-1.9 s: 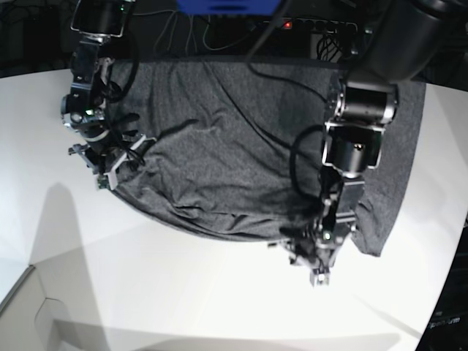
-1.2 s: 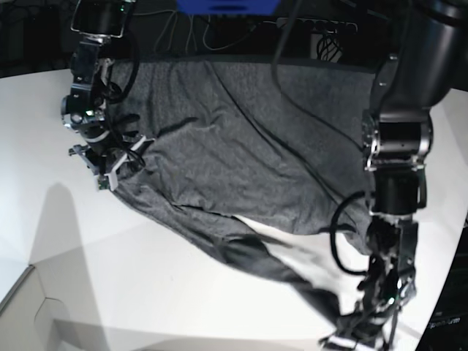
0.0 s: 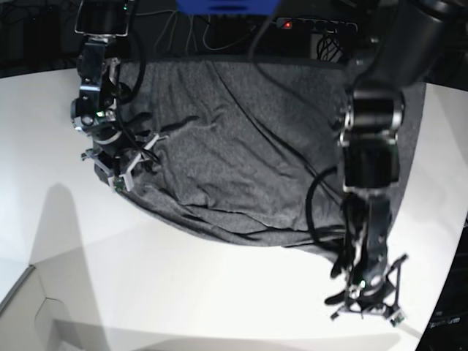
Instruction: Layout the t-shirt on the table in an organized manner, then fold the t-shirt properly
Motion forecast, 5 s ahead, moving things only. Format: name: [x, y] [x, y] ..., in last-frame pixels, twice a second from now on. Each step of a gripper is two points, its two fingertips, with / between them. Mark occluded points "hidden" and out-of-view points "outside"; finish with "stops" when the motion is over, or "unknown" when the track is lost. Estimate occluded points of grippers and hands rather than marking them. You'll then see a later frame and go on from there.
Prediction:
grey long-sleeved t-shirt: [269, 150] [269, 150] [270, 150] [270, 150] [271, 150] [271, 151] [261, 159] [262, 158] [264, 158] [268, 158] [264, 163]
robot's left gripper: [374, 300]/[373, 301] [387, 289]/[362, 307] [359, 243]/[331, 254] [374, 183]/[347, 191] [382, 183]/[356, 192] [382, 182]/[356, 191] [384, 182]/[358, 190] [384, 182]/[358, 191] [384, 182]/[358, 191] [384, 182]/[359, 191] [390, 207]/[365, 216]
robot's right gripper: [150, 168]/[134, 171] [150, 168]/[135, 171] [150, 175]/[135, 178] [140, 197]/[125, 200] [174, 214]/[156, 223] [179, 216]/[163, 224] [110, 268]/[109, 268] [112, 266]/[108, 266] [121, 229]/[110, 230] [148, 175]/[147, 175] [137, 224]/[136, 224]

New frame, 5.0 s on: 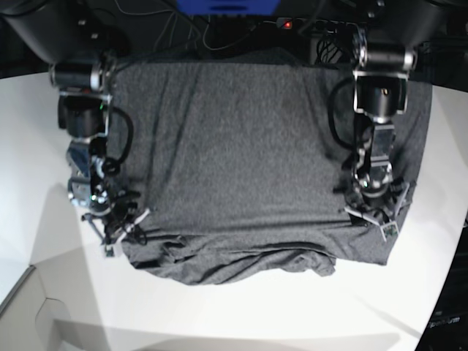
grey long-sleeved t-shirt: [263, 164] [259, 167] [260, 167] [261, 167] [261, 170] [247, 179] [242, 181] [241, 181] [240, 181] [239, 182] [236, 185]
robot's left gripper: [390, 209]/[365, 218] [383, 230]/[359, 240] [388, 249]/[362, 260] [396, 183]/[370, 194] [400, 176]/[377, 187] [381, 202]/[356, 212] [382, 225]/[356, 236] [370, 243]/[345, 254] [403, 249]/[379, 257] [403, 262]/[379, 271] [421, 253]/[397, 268]
robot's right gripper: [135, 227]/[134, 227] [119, 270]/[117, 270] [112, 234]/[111, 234] [127, 165]/[126, 165] [128, 199]/[127, 199] [110, 237]/[109, 237] [89, 261]/[88, 261] [88, 225]/[87, 225] [93, 196]/[92, 196] [124, 134]/[123, 134] [128, 148]/[127, 148]

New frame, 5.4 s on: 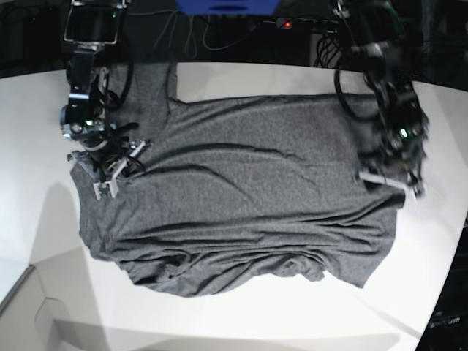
grey long-sleeved t-shirt: [234, 186] [231, 193] [226, 195] [226, 195] [226, 195] [226, 195] [226, 195] [229, 197] [237, 203] [240, 204] [241, 205]
robot's left gripper: [395, 174]/[370, 188] [396, 166]/[372, 178] [372, 222]/[347, 232] [383, 237]/[357, 248] [367, 201]/[340, 211] [362, 178]/[337, 188] [365, 171]/[338, 181] [379, 151]/[351, 159] [297, 123]/[265, 120] [241, 108]/[212, 98] [202, 119]/[177, 102]
robot's right gripper: [126, 166]/[125, 166] [118, 185]/[117, 185] [111, 200]/[110, 201] [78, 164]/[77, 164] [126, 95]/[103, 99] [130, 75]/[106, 79] [131, 79]/[129, 79] [145, 161]/[143, 161] [178, 220]/[176, 221] [179, 236]/[177, 236] [179, 244]/[178, 245]

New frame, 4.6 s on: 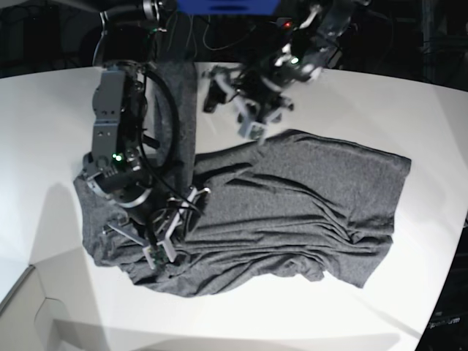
grey long-sleeved t-shirt: [240, 204] [241, 205] [249, 205] [250, 209] [248, 212] [255, 207] [257, 206] stops
robot's left gripper: [232, 117]/[203, 106] [195, 118]/[171, 99] [228, 122]/[227, 121] [330, 164]/[329, 164] [356, 191]/[355, 191] [396, 174]/[396, 174] [388, 161]/[387, 161] [389, 124]/[388, 124] [444, 137]/[423, 121] [411, 118]/[390, 106] [440, 160]/[416, 150]
robot's right gripper: [179, 236]/[178, 236] [179, 246]/[178, 246] [173, 253]/[172, 253] [166, 248]/[165, 248] [163, 226]/[162, 227] [150, 166]/[149, 166] [183, 130]/[182, 131] [186, 130]/[185, 131] [185, 130]/[184, 131] [184, 176]/[183, 176] [193, 168]/[173, 178]

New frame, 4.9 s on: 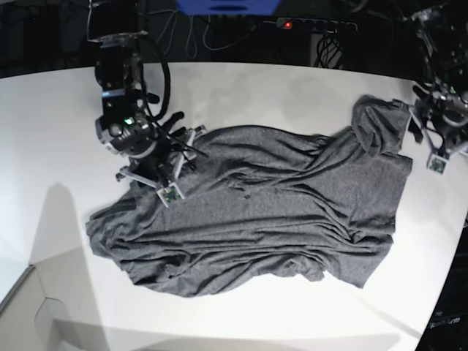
grey long-sleeved t-shirt: [260, 205] [260, 205] [261, 207] [254, 203] [248, 195] [247, 187] [247, 184] [247, 184] [245, 184] stops
robot's left gripper: [442, 149]/[418, 138] [405, 171]/[383, 162] [388, 171]/[367, 163] [391, 164]/[369, 155] [391, 155]/[370, 146] [400, 139]/[379, 127] [418, 127]/[396, 117] [412, 105]/[390, 95] [412, 126]/[390, 118] [417, 134]/[395, 126] [417, 149]/[395, 142]
robot's right gripper: [192, 166]/[171, 176] [170, 177]/[150, 184] [169, 174]/[156, 178] [145, 171]/[143, 172] [125, 140]/[123, 140] [121, 129]/[119, 130] [122, 129]/[120, 130] [126, 128]/[124, 129] [100, 140]/[83, 141] [168, 132]/[150, 137] [186, 104]/[169, 110]

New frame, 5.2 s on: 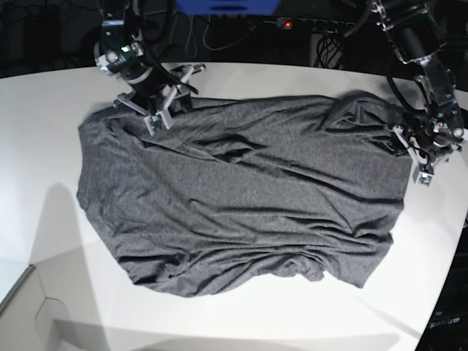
grey long-sleeved t-shirt: [241, 184] [240, 182] [240, 182] [240, 182] [239, 180] [238, 178] [237, 174] [239, 173] stops
robot's left gripper: [417, 149]/[395, 143] [417, 148]/[395, 142] [417, 149]/[395, 142] [417, 148]/[395, 141] [417, 148]/[395, 141] [416, 146]/[394, 139] [416, 146]/[394, 140] [428, 151]/[405, 143] [419, 143]/[398, 138] [431, 139]/[409, 133] [441, 151]/[419, 144]
robot's right gripper: [188, 102]/[171, 108] [170, 69]/[154, 76] [177, 88]/[158, 98] [195, 94]/[175, 104] [182, 79]/[180, 79] [154, 77]/[152, 77] [162, 61]/[160, 62] [159, 67]/[155, 69] [160, 74]/[156, 76] [174, 84]/[170, 87] [188, 87]/[172, 96]

